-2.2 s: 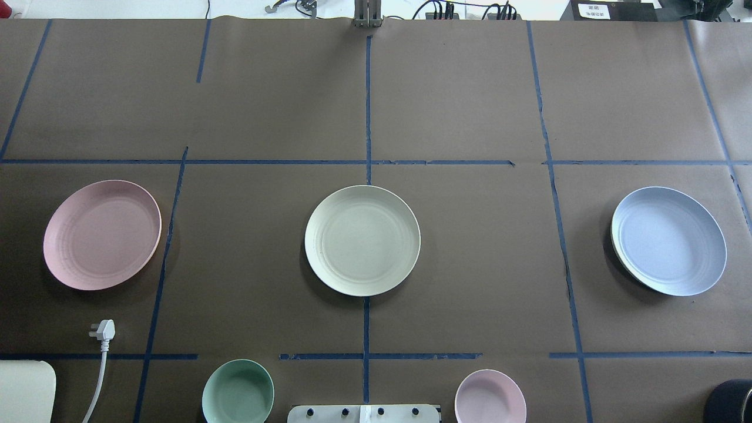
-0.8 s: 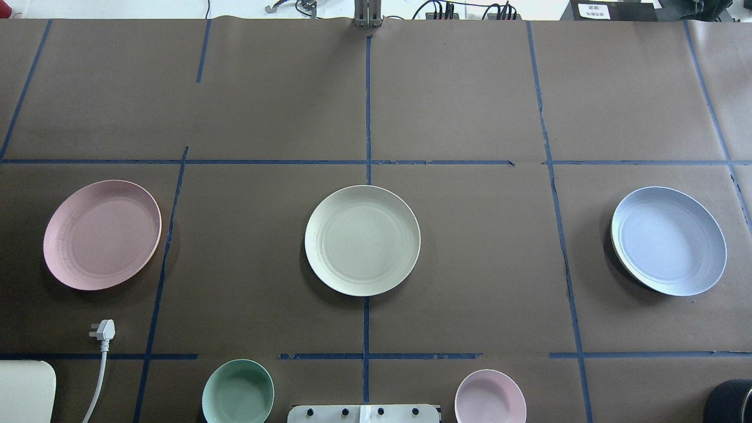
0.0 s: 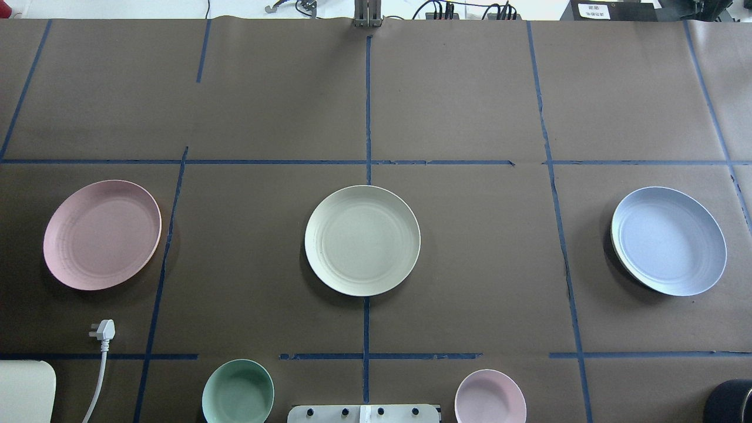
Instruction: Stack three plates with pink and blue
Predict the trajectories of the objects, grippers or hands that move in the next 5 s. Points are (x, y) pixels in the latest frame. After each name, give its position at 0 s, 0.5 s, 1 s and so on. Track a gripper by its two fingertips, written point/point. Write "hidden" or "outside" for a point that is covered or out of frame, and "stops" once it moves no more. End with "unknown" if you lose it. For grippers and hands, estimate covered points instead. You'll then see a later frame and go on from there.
pink plate: (102, 235) (102, 235) (102, 235) (102, 235) (102, 235) (102, 235) (101, 235) (120, 230) (190, 210) (259, 190) (324, 201)
robot's left gripper: outside outside outside/(25, 220) (19, 237)/(59, 230) (27, 240)/(63, 235) (34, 243)/(65, 238) (51, 243)/(54, 242) (35, 232)/(37, 231) (78, 174)/(80, 173) (191, 187)/(193, 185) (275, 227)/(277, 226)

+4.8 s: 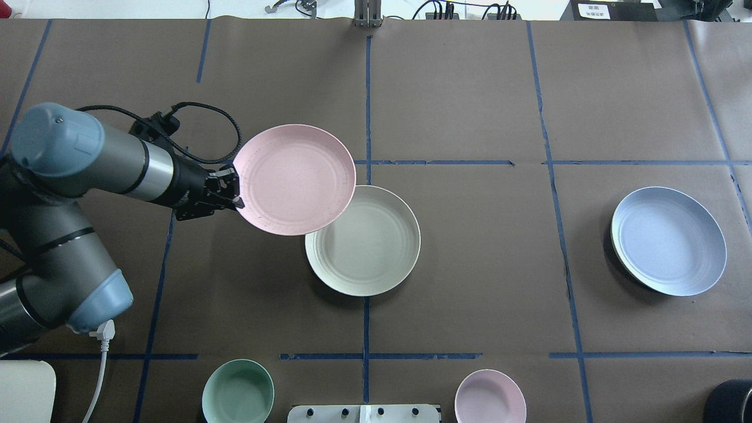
pink plate: (294, 180) (346, 219) (354, 235) (362, 239) stops
light blue plate: (669, 241) (669, 241) (669, 241) (669, 241) (669, 241) (669, 241) (667, 239) (656, 229) (638, 203) (589, 155) (489, 156)
robot's left gripper: (241, 206)/(243, 205) (294, 248)/(296, 247) (299, 260)/(304, 256) (281, 267)/(315, 246) (247, 260)/(293, 236) (219, 238)/(268, 214) (198, 226)/(249, 203) (139, 211)/(194, 199) (45, 170)/(105, 173) outside/(2, 154) outside
robot's right gripper: outside outside outside (736, 190)/outside (702, 208)/(741, 212) (699, 229)/(736, 233) (712, 236)/(719, 237) (708, 234)/(711, 234) (696, 207)/(698, 207) (645, 159)/(646, 159) (547, 163)/(549, 164)

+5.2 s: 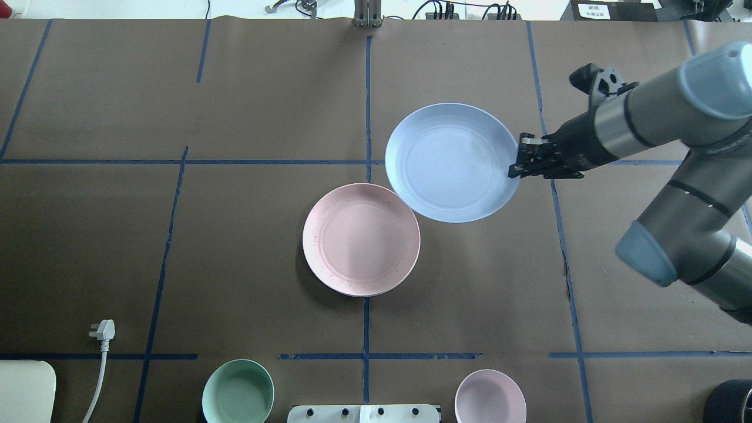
light blue plate: (452, 162) (384, 207) (361, 226) (360, 233) stops
robot's right gripper: (511, 174)/(513, 175) (430, 224)/(433, 225) (415, 235)/(418, 236) (410, 233)/(424, 237) (418, 209)/(461, 222) (504, 173)/(550, 177) (624, 146)/(669, 143) (745, 152)/outside outside outside outside

